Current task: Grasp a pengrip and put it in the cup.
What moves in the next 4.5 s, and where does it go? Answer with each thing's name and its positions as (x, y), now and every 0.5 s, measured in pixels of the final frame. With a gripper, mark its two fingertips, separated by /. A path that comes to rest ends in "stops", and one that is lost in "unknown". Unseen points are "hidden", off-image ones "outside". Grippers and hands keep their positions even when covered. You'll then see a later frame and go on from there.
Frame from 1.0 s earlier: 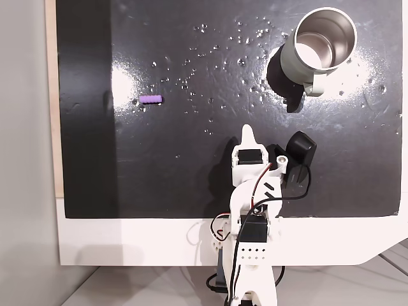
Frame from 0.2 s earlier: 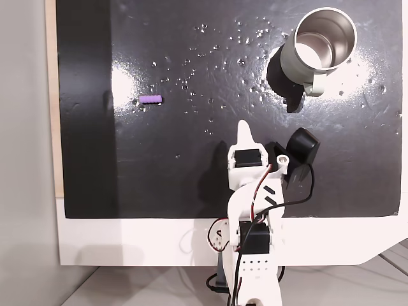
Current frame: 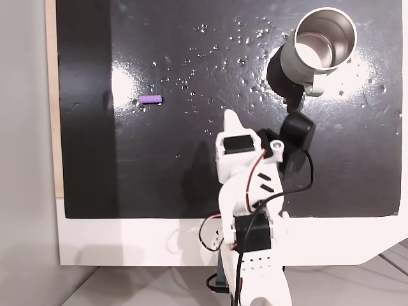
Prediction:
purple pen grip: (150, 99) (150, 99) hidden hidden hidden hidden hidden hidden hidden (319, 45)
gripper: (231, 117)/(231, 117) (178, 98)/(178, 98) (155, 93)/(155, 92) (146, 103)/(145, 91) (151, 107)/(150, 92) (154, 107)/(154, 107) (165, 81)/(165, 81) (252, 65)/(252, 65) (317, 61)/(317, 61) (319, 50)/(319, 50)

